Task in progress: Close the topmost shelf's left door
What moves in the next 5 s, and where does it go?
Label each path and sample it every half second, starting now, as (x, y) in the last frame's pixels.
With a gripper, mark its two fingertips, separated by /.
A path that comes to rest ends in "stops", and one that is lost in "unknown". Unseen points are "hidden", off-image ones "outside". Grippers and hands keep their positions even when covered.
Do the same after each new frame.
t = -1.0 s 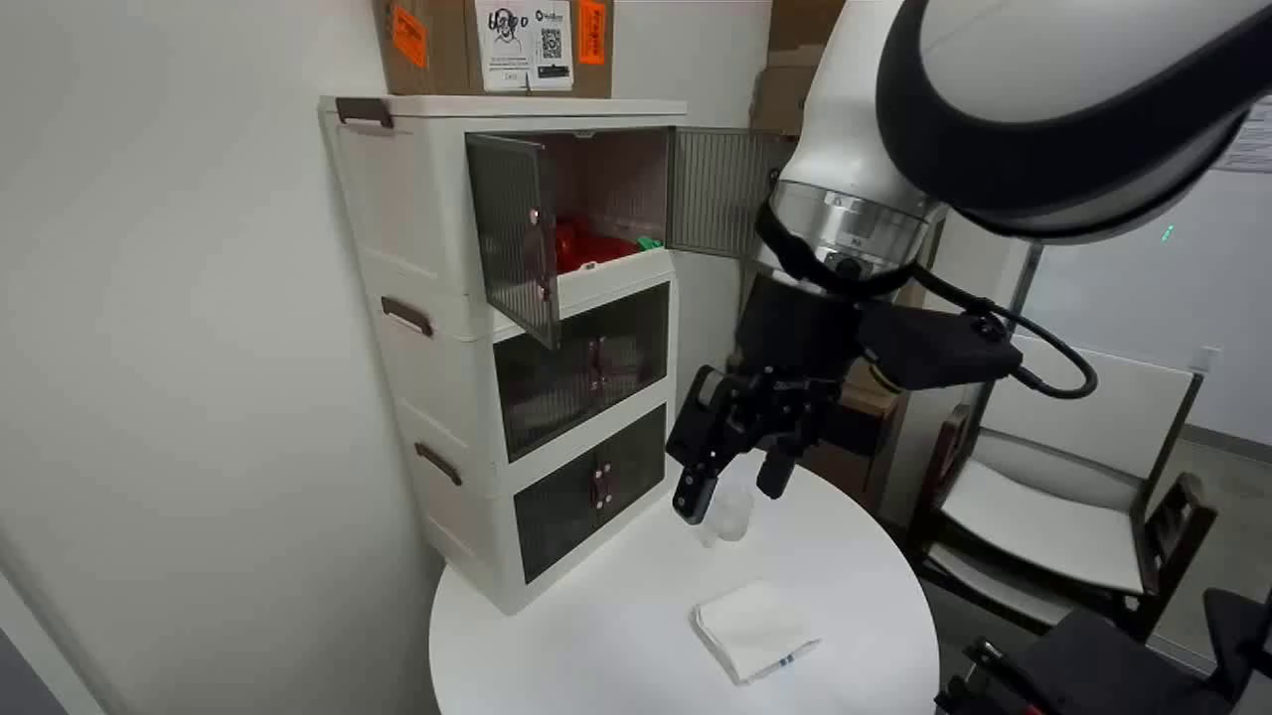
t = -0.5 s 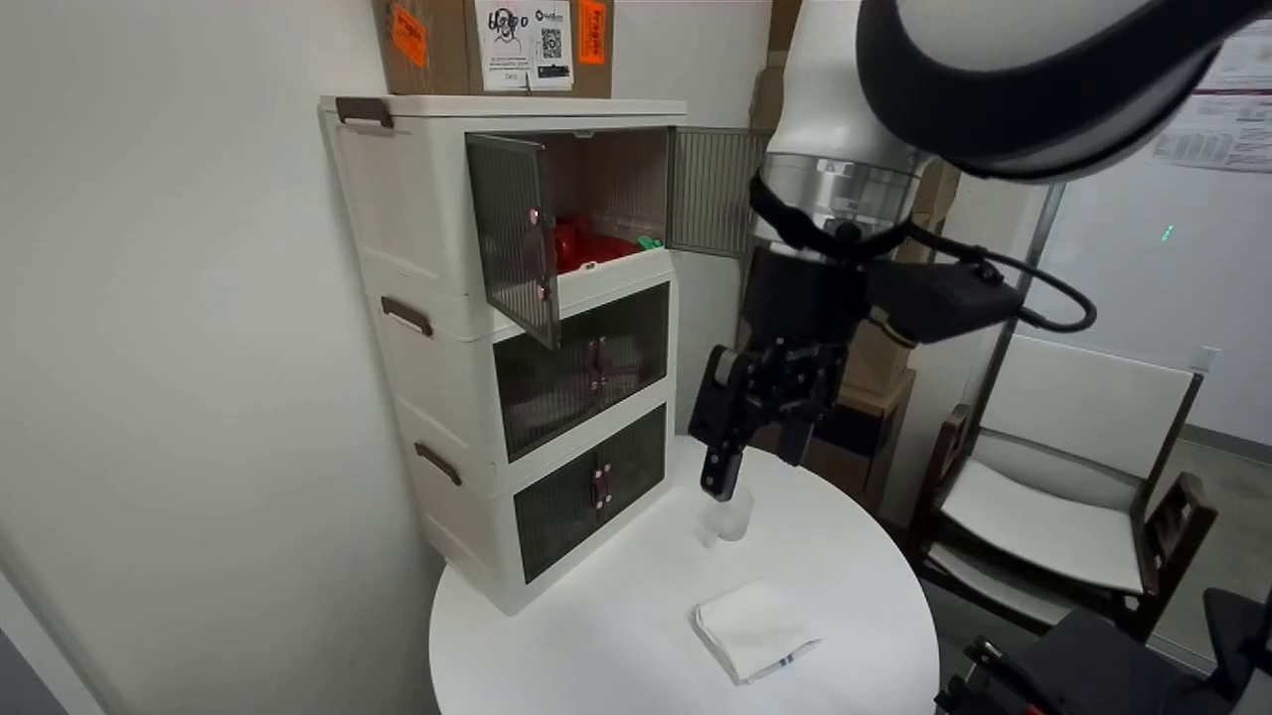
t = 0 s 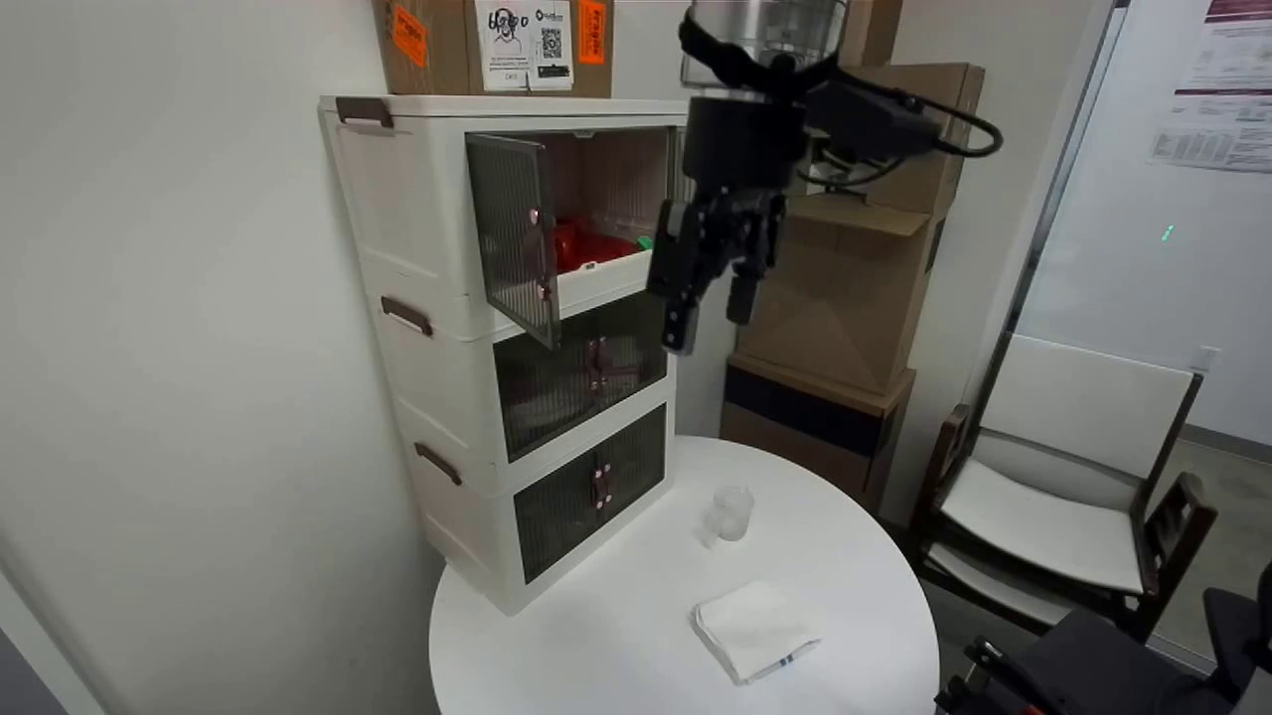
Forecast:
ribbed translucent gray cabinet door: (513, 236) (513, 236) (513, 236) (526, 230) (540, 224) (552, 218) (551, 216) (549, 213) (544, 212) (536, 211) (533, 210)
gripper: (740, 324)/(683, 354) (644, 242)/(584, 261) (591, 186)/(529, 202) (578, 157)/(515, 181) (609, 135)/(544, 169) (623, 99)/(553, 134) (569, 166)/(496, 178) (602, 209)/(538, 216) (613, 223)/(552, 231) (586, 214)/(530, 229) (578, 214)/(526, 233)

